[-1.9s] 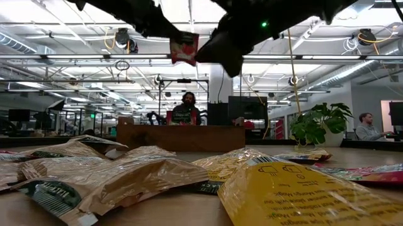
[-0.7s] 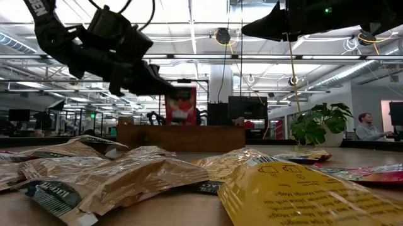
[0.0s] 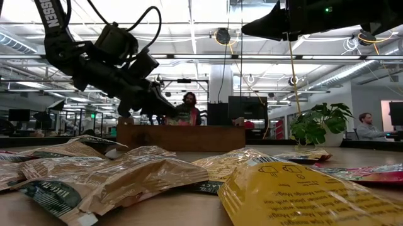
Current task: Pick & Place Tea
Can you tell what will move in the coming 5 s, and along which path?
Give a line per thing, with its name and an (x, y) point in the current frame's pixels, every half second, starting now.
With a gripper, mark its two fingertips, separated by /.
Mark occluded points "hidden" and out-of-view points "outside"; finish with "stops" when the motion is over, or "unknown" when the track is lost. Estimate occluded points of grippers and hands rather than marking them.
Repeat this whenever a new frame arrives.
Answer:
robot's left gripper: (180, 113)/(180, 113) (182, 106)/(182, 107) (187, 95)/(188, 94) (195, 110)/(195, 110) (191, 128)/(191, 128) (183, 141)/(183, 142) (180, 142)/(180, 142) (179, 134)/(179, 134) (164, 108)/(164, 108) (112, 106)/(117, 109) (109, 133)/(120, 134)
robot's right gripper: (240, 30)/(240, 31) (240, 35)/(240, 35) (240, 35)/(241, 35) (241, 37)/(241, 37) (241, 39)/(241, 39) (241, 38)/(241, 39) (241, 39)/(241, 39) (242, 39)/(242, 39) (242, 38)/(242, 39) (243, 44)/(243, 44) (243, 44)/(243, 44)

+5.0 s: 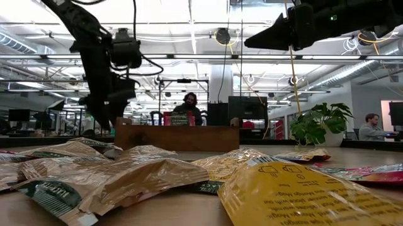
red tea packet: (94, 144) (97, 144) (113, 144) (122, 133) (160, 83) (175, 65) (183, 57) (186, 55) (187, 56) (189, 75) (181, 110)
robot's left gripper: (109, 133)/(120, 134) (105, 152)/(115, 154) (107, 155)/(112, 156) (118, 135)/(119, 135) (154, 92)/(153, 93) (180, 58)/(179, 59) (180, 62)/(180, 63) (181, 62)/(181, 63) (182, 60)/(182, 64) (182, 31)/(181, 34) (183, 8)/(183, 7)
robot's right gripper: (243, 44)/(243, 44) (242, 43)/(243, 43) (242, 43)/(243, 43) (242, 43)/(243, 43) (243, 54)/(243, 54) (219, 51)/(220, 58) (195, 43)/(196, 55) (188, 44)/(190, 53) (189, 51)/(189, 51) (192, 64)/(192, 64) (183, 94)/(183, 94)

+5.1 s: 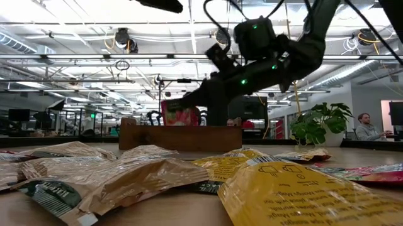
red tea packet: (179, 117) (181, 122) (183, 127) (183, 129) stops
robot's left gripper: (185, 11)/(184, 10) (183, 22)/(183, 21) (183, 23)/(182, 22) (177, 43)/(177, 42) (182, 114)/(182, 115) (180, 134)/(180, 134) (183, 147)/(183, 147) (180, 135)/(180, 135) (182, 126)/(182, 126) (183, 120)/(183, 121) (188, 94)/(189, 95)
robot's right gripper: (178, 101)/(178, 101) (186, 114)/(186, 114) (182, 109)/(183, 108) (191, 39)/(194, 41) (232, 22)/(232, 27) (237, 33)/(237, 37) (237, 33)/(237, 37) (237, 33)/(237, 38) stops

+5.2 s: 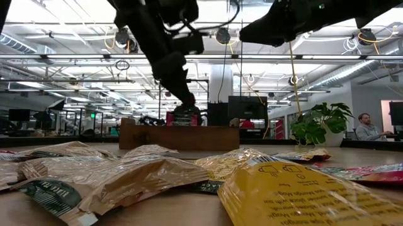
tan tea packet: (149, 153) (149, 153) (151, 153) (155, 152) stops
robot's left gripper: (192, 108)/(192, 108) (182, 128)/(182, 128) (179, 145)/(179, 145) (177, 140)/(177, 140) (176, 130)/(176, 130) (176, 121)/(176, 121) (182, 76)/(182, 76) (184, 31)/(186, 28) (178, 44)/(182, 38) (178, 45)/(182, 38) (177, 49)/(181, 43)
robot's right gripper: (238, 34)/(238, 38) (237, 33)/(237, 38) (237, 32)/(237, 37) (237, 32)/(237, 37) (237, 33)/(237, 37) (238, 33)/(238, 38) (239, 28)/(238, 35) (294, 7)/(275, 20) outside/(400, 102) outside outside

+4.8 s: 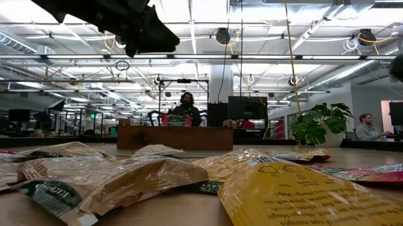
red tea packet: hidden hidden (256, 61) (228, 65) (208, 66) (205, 65) (193, 74) (183, 96) (177, 123) (179, 126) (178, 129)
robot's left gripper: (178, 48)/(181, 42) (177, 49)/(181, 42) (184, 65)/(189, 54) (199, 56)/(203, 44) (199, 59)/(203, 48) (204, 70)/(208, 60) (200, 56)/(200, 56) (188, 88)/(188, 88) (185, 119)/(185, 119) (188, 113)/(188, 113) (179, 111)/(181, 113)
robot's right gripper: outside outside (244, 72)/(244, 72) (219, 76)/(219, 76) (210, 72)/(210, 72) (208, 68)/(208, 68) (211, 69)/(212, 67) (221, 82)/(223, 80) stops

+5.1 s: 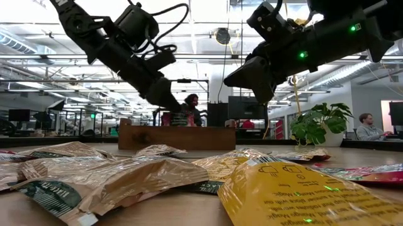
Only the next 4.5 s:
red tea packet: (364, 174) (364, 174) (364, 174) (364, 174) (361, 173) (317, 165) (247, 87) (213, 76) (205, 62) (206, 59)
robot's left gripper: (181, 107)/(184, 109) (194, 91)/(194, 89) (193, 77)/(194, 77) (194, 77)/(197, 74) (193, 78)/(196, 74) (192, 79)/(196, 75) (195, 75)/(201, 65) (202, 52)/(206, 37) (200, 56)/(205, 43) (201, 58)/(206, 45)
robot's right gripper: (224, 83)/(225, 81) (224, 84)/(226, 82) (280, 46)/(266, 50) outside/(366, 98) outside/(346, 158) (386, 214)/(383, 213) (260, 94)/(260, 94) (219, 86)/(219, 86) (211, 67)/(211, 67) (214, 66)/(214, 65)

